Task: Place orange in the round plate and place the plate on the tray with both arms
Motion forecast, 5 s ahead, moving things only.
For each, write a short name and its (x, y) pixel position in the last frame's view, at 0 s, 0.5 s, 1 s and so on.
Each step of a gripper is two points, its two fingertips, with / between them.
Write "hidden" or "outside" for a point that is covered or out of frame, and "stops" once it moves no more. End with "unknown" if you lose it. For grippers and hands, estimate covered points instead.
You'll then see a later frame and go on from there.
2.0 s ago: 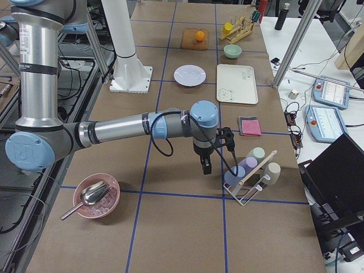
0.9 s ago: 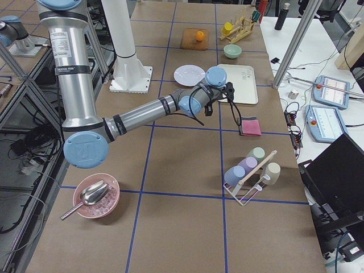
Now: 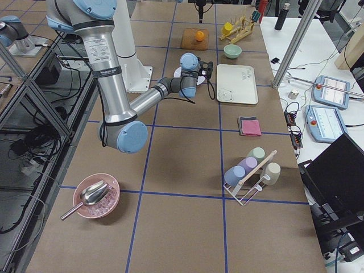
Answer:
orange fruit: (200, 36) (200, 36) (200, 36) (200, 36) (200, 37) (202, 39) (199, 46) (194, 56) (190, 65) (190, 72) (190, 75)
robot's left gripper: (200, 17)/(200, 23) (203, 26)/(203, 32) (203, 29)/(203, 35) (201, 32)/(201, 38) (200, 34)/(200, 39) (200, 36)/(201, 40) (201, 45)/(203, 49) (194, 57)/(196, 62) (190, 62)/(192, 68) (192, 60)/(194, 66) (193, 59)/(195, 65)
robot's right gripper: (199, 66)/(196, 81) (195, 63)/(193, 77) (193, 62)/(192, 77) (193, 62)/(192, 77) (193, 63)/(192, 77) (196, 63)/(195, 77) (199, 66)/(197, 80) (192, 69)/(191, 82) (189, 73)/(188, 86) (186, 77)/(185, 89) (185, 76)/(183, 89)

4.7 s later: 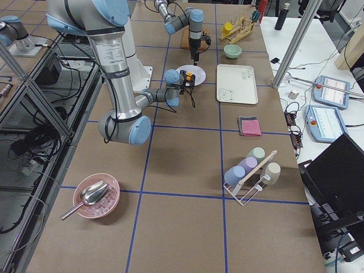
orange fruit: (189, 75) (191, 74) (192, 73) (193, 72) (196, 68) (199, 64) (212, 64) (231, 69) (235, 72) (236, 75) (237, 78)
white round plate: (189, 75) (190, 74) (191, 73) (192, 72) (195, 68) (197, 65) (209, 65) (228, 69) (232, 73) (233, 77) (234, 80)
robot's left gripper: (192, 60)/(195, 66) (193, 58)/(196, 64) (193, 58)/(196, 64) (194, 57)/(197, 63) (196, 52)/(197, 58) (199, 44)/(200, 49) (204, 37)/(204, 42) (209, 29)/(207, 35) stops
robot's right gripper: (186, 77)/(184, 90) (185, 75)/(183, 88) (186, 74)/(185, 85) (190, 73)/(189, 79) (190, 75)/(189, 75) (192, 70)/(192, 70) (204, 62)/(204, 63) (220, 70)/(220, 70) (226, 73)/(225, 74) (226, 74)/(226, 75) (223, 73)/(220, 83)

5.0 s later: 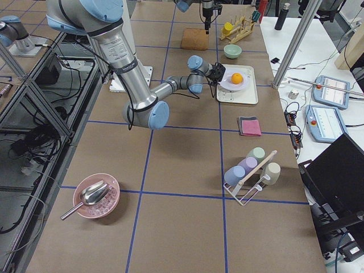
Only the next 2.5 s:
robot's left gripper: (209, 28)/(207, 34) (211, 23)/(208, 29) (214, 7)/(210, 13) (212, 1)/(208, 7) (208, 1)/(205, 6) (207, 1)/(204, 6)
robot's right gripper: (223, 73)/(220, 83) (220, 75)/(220, 89) (225, 91)/(228, 104) (217, 127)/(220, 143) (205, 149)/(208, 166) (201, 154)/(204, 172)

